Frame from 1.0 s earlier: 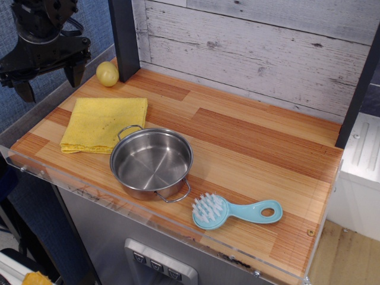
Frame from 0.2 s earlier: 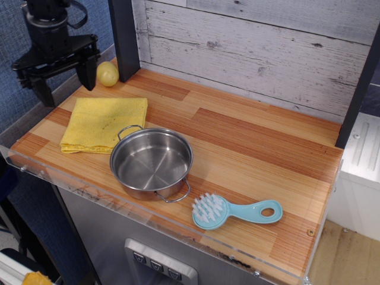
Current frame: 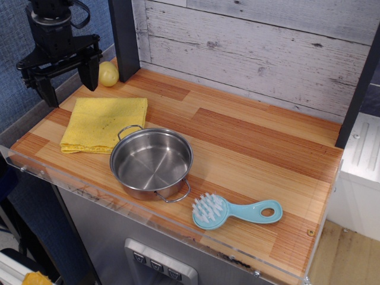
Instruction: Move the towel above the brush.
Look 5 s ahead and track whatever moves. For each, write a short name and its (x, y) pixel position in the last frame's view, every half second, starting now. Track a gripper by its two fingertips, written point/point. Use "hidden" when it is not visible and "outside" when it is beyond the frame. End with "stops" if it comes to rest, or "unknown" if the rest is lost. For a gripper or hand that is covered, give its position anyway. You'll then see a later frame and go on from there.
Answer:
yellow folded towel: (105, 125) (105, 125) (105, 125) (113, 119) (137, 115) (172, 111) (208, 124) (242, 142) (259, 166) (259, 170) (259, 170)
black robot gripper: (55, 107)/(93, 91) (69, 124)/(104, 105) (93, 131)/(124, 113) (103, 126)/(132, 110) (127, 122)/(156, 108) (162, 117)/(191, 104) (196, 128)/(228, 118) (228, 145)/(265, 137) (243, 169)/(285, 163) (238, 164)/(283, 157) (227, 126)/(273, 114)

